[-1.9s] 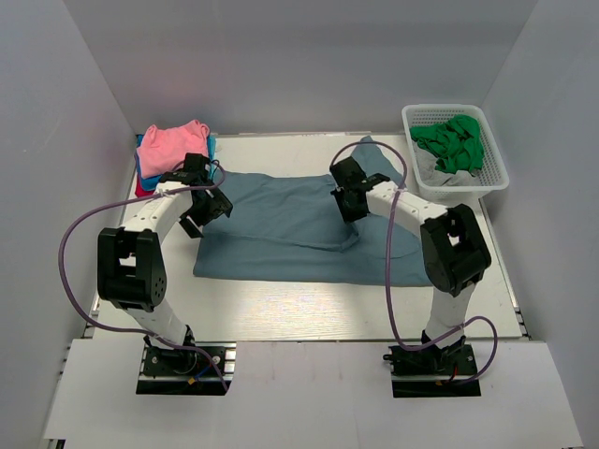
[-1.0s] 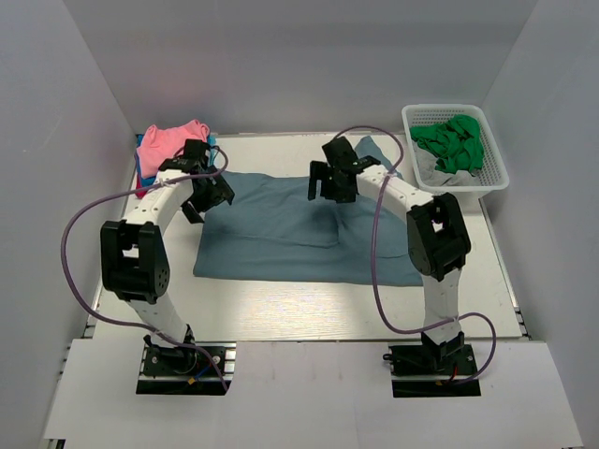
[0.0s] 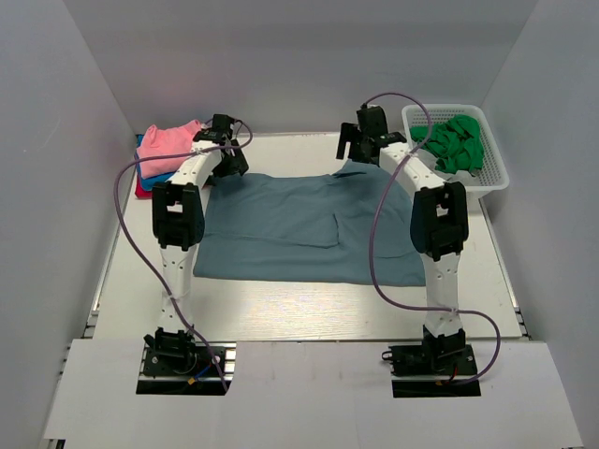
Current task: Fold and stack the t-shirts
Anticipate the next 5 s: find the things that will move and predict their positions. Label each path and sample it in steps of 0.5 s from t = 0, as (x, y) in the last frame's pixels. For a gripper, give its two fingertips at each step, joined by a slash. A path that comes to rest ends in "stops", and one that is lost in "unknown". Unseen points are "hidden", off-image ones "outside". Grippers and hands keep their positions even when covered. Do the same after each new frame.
blue-grey t-shirt: (316, 227) (316, 227) (316, 226) (316, 226) (316, 226) (316, 226) (317, 228) (317, 229) (316, 232) (315, 236) (314, 240)
robot's left gripper: (215, 184)/(240, 175) (220, 188)/(235, 183) (228, 186)/(231, 185) (232, 187)/(234, 186) (234, 189)/(236, 189) (234, 190)/(236, 189) (234, 190)/(236, 189) (225, 189)/(227, 188) (218, 185)/(220, 184) (214, 181)/(216, 180) (210, 207)/(212, 206)
robot's right gripper: (341, 155)/(366, 159) (343, 146)/(367, 149) (352, 147)/(375, 151) (349, 147)/(368, 151) (357, 144)/(364, 145) (355, 145)/(362, 146) (359, 149)/(359, 149) (376, 148)/(376, 148) (390, 173)/(390, 173) (393, 183)/(393, 183) (391, 204)/(391, 204)

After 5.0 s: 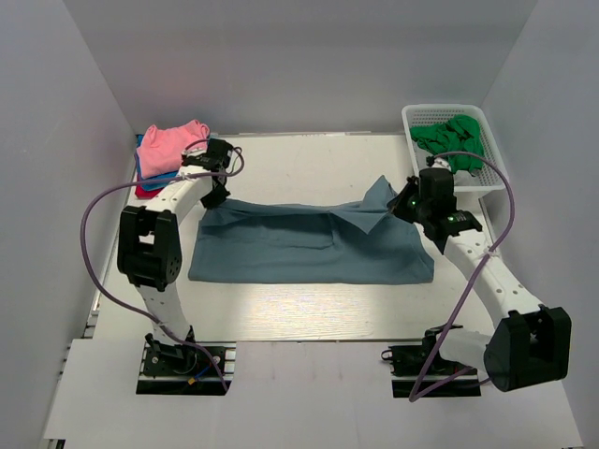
blue-grey t-shirt: (314, 240) (310, 243) (310, 247) (310, 248) (310, 249) (310, 249) (310, 249) (310, 249) (309, 250) (299, 254) (299, 255)
robot's left gripper: (210, 207)/(212, 206) (207, 193)/(209, 191) (201, 218)/(203, 217) (190, 244)/(211, 226) (201, 217)/(224, 197) (226, 214)/(250, 199) (226, 226)/(247, 215) (226, 235)/(237, 229) (225, 229)/(226, 228) (211, 256)/(216, 254) (199, 294)/(220, 280)
robot's right gripper: (391, 204)/(391, 204) (386, 218)/(386, 218) (383, 222)/(383, 222) (374, 252)/(395, 261) (365, 216)/(391, 225) (373, 229)/(399, 232) (368, 231)/(395, 234) (367, 235)/(393, 239) (364, 236)/(390, 240) stops

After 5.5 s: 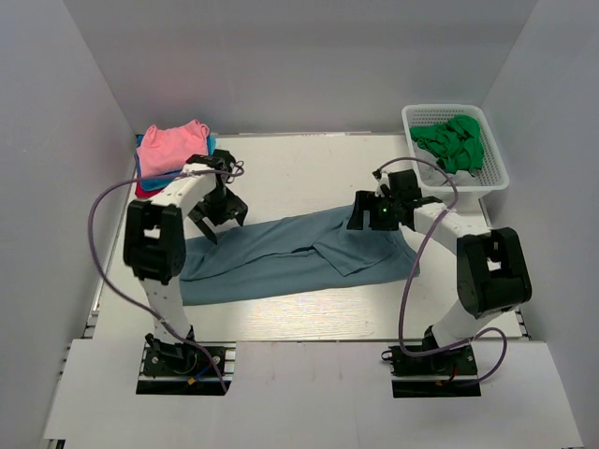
blue-grey t-shirt: (299, 255) (303, 252) (309, 246) (314, 241) stops
robot's left gripper: (216, 243)/(239, 226) (228, 238)/(251, 223) (214, 221)/(240, 207) (193, 258)/(215, 243) (196, 256)/(211, 245) (206, 252)/(206, 252) (203, 228)/(203, 228) (208, 184)/(208, 184) (202, 194)/(202, 194) (197, 239)/(198, 238) (188, 223)/(211, 203)
robot's right gripper: (349, 226)/(372, 227) (358, 224)/(381, 231) (367, 220)/(390, 228) (366, 221)/(390, 228) (367, 221)/(390, 228) (367, 221)/(390, 228) (367, 222)/(390, 230) (367, 222)/(390, 230) (367, 222)/(390, 230) (367, 223)/(390, 230) (373, 218)/(398, 225)

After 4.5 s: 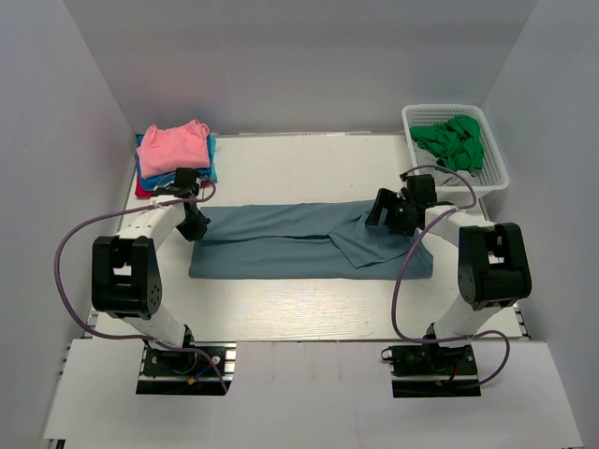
robot's left gripper: (198, 237)/(198, 237) (186, 226)/(210, 207) (217, 212)/(239, 195) (220, 231)/(241, 213) (219, 231)/(240, 213) (218, 231)/(240, 214) (217, 232)/(239, 214) (217, 233)/(238, 215) (216, 234)/(238, 217) (215, 235)/(237, 218) (209, 249)/(231, 231)
robot's right gripper: (367, 223)/(390, 230) (372, 220)/(397, 227) (388, 232)/(414, 243) (385, 241)/(409, 255) (390, 238)/(404, 247) (401, 244)/(401, 244) (402, 244)/(402, 244) (401, 265)/(401, 265) (395, 235)/(418, 252) (375, 220)/(398, 233) (371, 202)/(393, 213)

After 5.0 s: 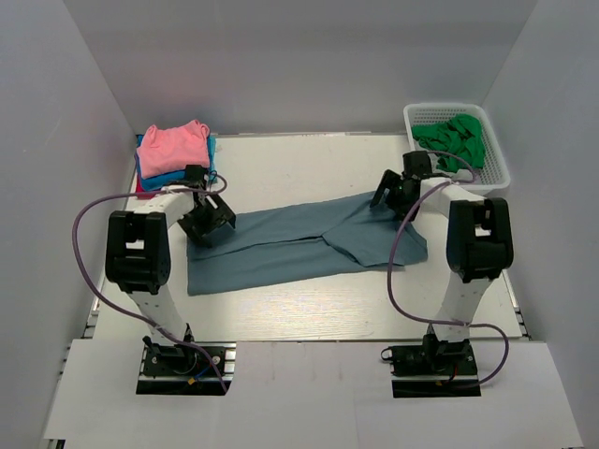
blue-grey t-shirt: (308, 243) (292, 242) (283, 247) (283, 247) (288, 243) (318, 214) (318, 214) (318, 214) (318, 214) (315, 223) (315, 227)
robot's left gripper: (209, 246)/(232, 228) (220, 290)/(244, 271) (238, 288)/(266, 273) (224, 254)/(253, 244) (219, 254)/(247, 242) (230, 274)/(257, 263) (242, 276)/(263, 267) (250, 276)/(258, 272) (258, 276)/(258, 276) (255, 291)/(255, 291) (258, 300)/(258, 300)
robot's right gripper: (373, 206)/(395, 218) (337, 165)/(359, 172) (309, 163)/(331, 166) (304, 187)/(329, 186) (316, 204)/(340, 207) (332, 170)/(355, 170) (325, 188)/(350, 185) (335, 264)/(359, 265) (314, 295)/(335, 300) (324, 307)/(328, 309) (314, 313)/(330, 318)

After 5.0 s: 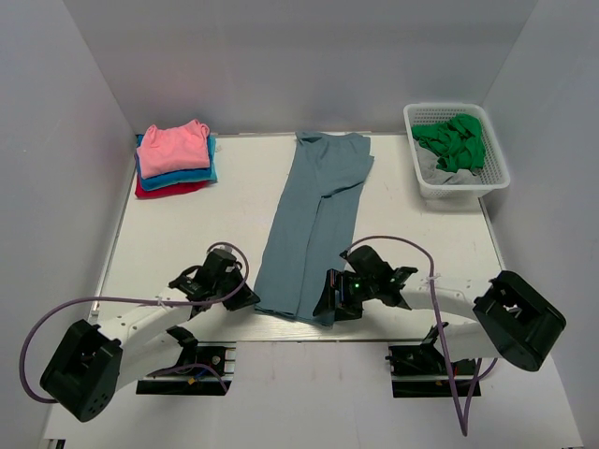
blue-grey t-shirt: (314, 227) (314, 231) (317, 219) (317, 206) (318, 201) (318, 197) (319, 194) stops
robot's left gripper: (258, 300)/(258, 300) (258, 305)/(258, 305) (262, 293)/(262, 293) (279, 239)/(279, 239) (290, 200)/(290, 200) (291, 187)/(291, 187) (294, 180)/(294, 180) (290, 182)/(293, 181) (273, 180)/(298, 171) (273, 227)/(299, 219) (272, 234)/(296, 225)
robot's right gripper: (314, 314)/(330, 319) (332, 328)/(332, 328) (327, 303)/(327, 303) (325, 258)/(325, 258) (331, 225)/(331, 225) (339, 212)/(339, 212) (345, 202)/(345, 202) (343, 203)/(343, 203) (331, 181)/(352, 192) (306, 188)/(323, 197) (294, 178)/(309, 189)

